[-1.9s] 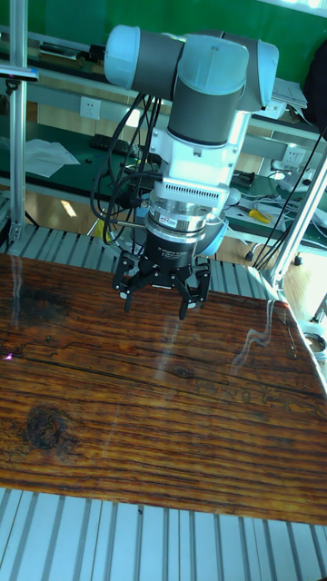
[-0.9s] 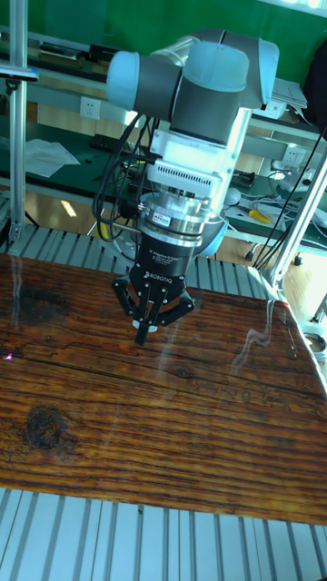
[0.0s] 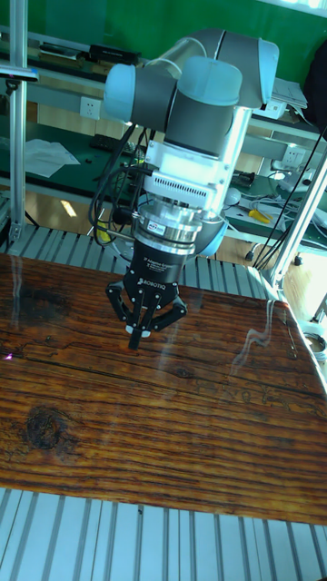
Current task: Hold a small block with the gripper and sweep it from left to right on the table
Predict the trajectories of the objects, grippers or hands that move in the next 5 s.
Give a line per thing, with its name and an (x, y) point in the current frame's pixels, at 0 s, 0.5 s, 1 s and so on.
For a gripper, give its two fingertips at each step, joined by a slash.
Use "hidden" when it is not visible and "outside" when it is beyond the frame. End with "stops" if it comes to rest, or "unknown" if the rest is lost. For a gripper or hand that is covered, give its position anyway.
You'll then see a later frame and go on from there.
black two-finger gripper: (130, 349)/(134, 350) (128, 347)/(132, 349) (129, 347)/(133, 348) (130, 344)/(134, 345) (127, 342)/(131, 343) (124, 340)/(128, 341) (102, 352)/(106, 353) (60, 375)/(64, 375) (31, 384)/(35, 384) (2, 393)/(5, 394) outside

